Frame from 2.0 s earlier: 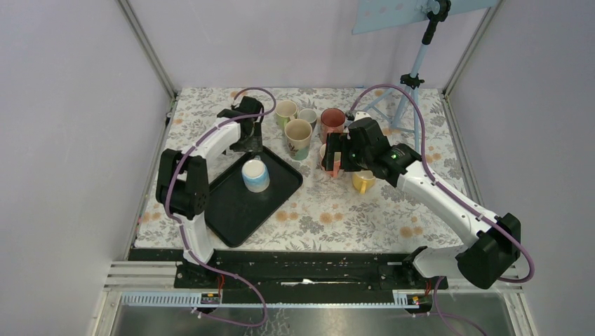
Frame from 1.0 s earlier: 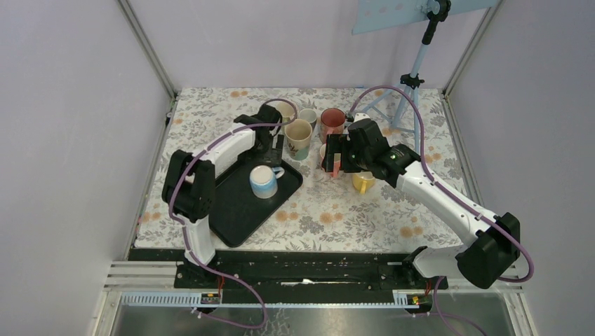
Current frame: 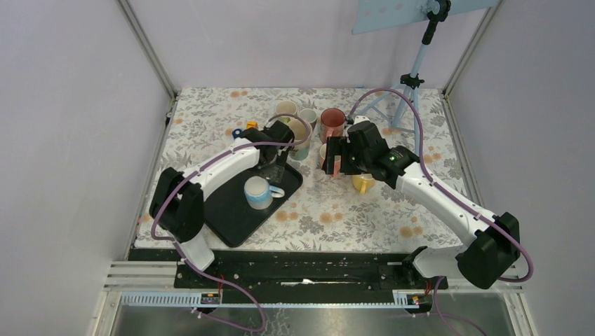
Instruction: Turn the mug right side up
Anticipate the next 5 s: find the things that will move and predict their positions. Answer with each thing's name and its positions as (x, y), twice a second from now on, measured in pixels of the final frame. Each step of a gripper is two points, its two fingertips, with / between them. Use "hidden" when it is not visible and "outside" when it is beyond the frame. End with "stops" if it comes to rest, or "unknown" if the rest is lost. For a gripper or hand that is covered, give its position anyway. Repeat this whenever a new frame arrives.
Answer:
light blue and white mug: (258, 193) (253, 199) (254, 199) (252, 197) (246, 193) (245, 191) (244, 190) (241, 190) (239, 187) (237, 185) (237, 183)
robot's left gripper: (244, 173)/(269, 181) (239, 192)/(266, 192) (239, 205)/(266, 197) (256, 208)/(279, 192) (238, 200)/(259, 183) (239, 201)/(262, 187) (244, 203)/(262, 188) (239, 198)/(248, 191) (240, 203)/(249, 197) stops

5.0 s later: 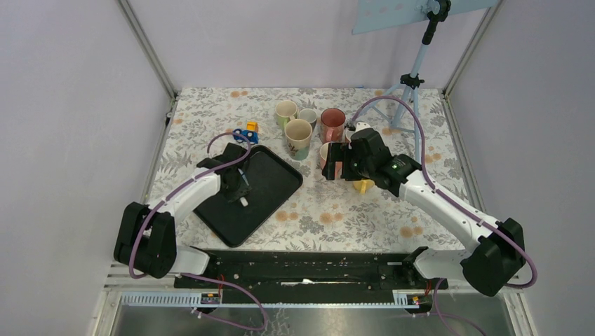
light blue and white mug: (237, 183) (250, 168) (267, 152) (276, 139) (280, 132) (284, 130) (288, 128) (291, 127) (292, 126) stops
robot's left gripper: (241, 199)/(244, 197) (254, 185)/(257, 183) (271, 169)/(273, 167) (281, 157)/(282, 154) (284, 151)/(285, 148) (289, 150)/(290, 147) (292, 148)/(292, 146) (292, 149)/(293, 146) (294, 147)/(295, 145) stops
robot's right gripper: (323, 172)/(349, 171) (314, 171)/(337, 172) (299, 169)/(315, 171) (290, 165)/(297, 169) (290, 158)/(291, 164) (287, 150)/(286, 157) (288, 150)/(286, 154) (288, 151)/(287, 155) stops

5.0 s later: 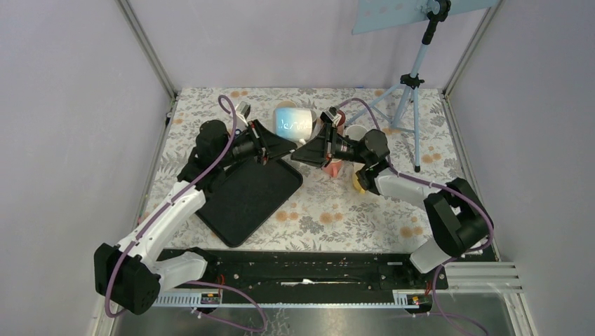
light blue and white mug: (294, 123) (298, 125) (308, 133) (319, 141) (317, 186) (336, 203) (331, 199) (325, 193) (328, 195) stops
robot's left gripper: (296, 147)/(297, 145) (297, 152)/(299, 146) (299, 158)/(304, 149) (294, 160)/(306, 151) (288, 163)/(303, 156) (288, 169)/(304, 162) (291, 216)/(302, 208) (304, 213)/(306, 210) (302, 216)/(304, 213) (304, 219)/(305, 216) (316, 218)/(317, 217)
robot's right gripper: (292, 153)/(291, 155) (296, 156)/(297, 157) (308, 168)/(311, 169) (318, 169)/(321, 170) (324, 185)/(328, 185) (329, 195)/(333, 195) (322, 186)/(326, 185) (315, 190)/(319, 189) (315, 192)/(319, 190) (314, 195)/(318, 193) (314, 199)/(318, 198)

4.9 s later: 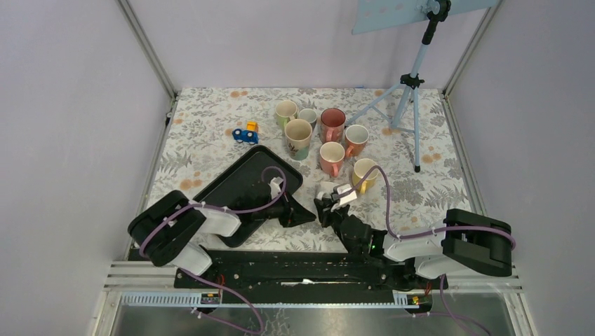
robot's left gripper: (315, 218)/(316, 216) (320, 220)/(321, 219) (321, 221)/(322, 220) (321, 222)/(322, 221) (320, 222)/(320, 221) (317, 219)/(317, 219) (312, 217)/(312, 216) (309, 220)/(309, 219) (305, 223)/(307, 220) (299, 224)/(302, 220) (287, 226)/(296, 217)
robot's right gripper: (315, 198)/(319, 197) (312, 203)/(315, 202) (312, 206)/(315, 205) (310, 208)/(313, 207) (306, 207)/(309, 206) (302, 205)/(306, 204) (298, 203)/(304, 201) (296, 205)/(305, 203) (295, 206)/(309, 205) (293, 208)/(313, 206) (290, 208)/(316, 205)

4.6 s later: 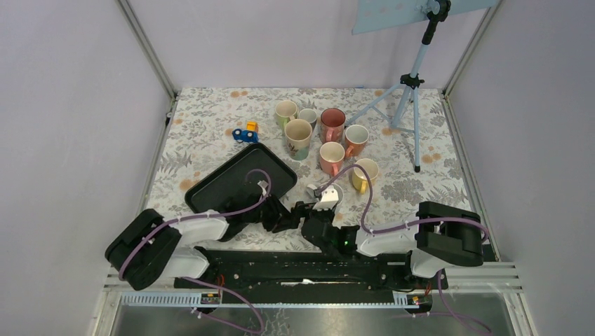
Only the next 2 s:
robot's left gripper: (296, 225)/(300, 220) (284, 226)/(296, 216) (273, 207)/(292, 197) (260, 140)/(283, 137) (261, 131)/(288, 131)
robot's right gripper: (291, 208)/(314, 206) (290, 208)/(315, 206) (289, 198)/(315, 196) (304, 183)/(332, 173) (312, 158)/(342, 147)

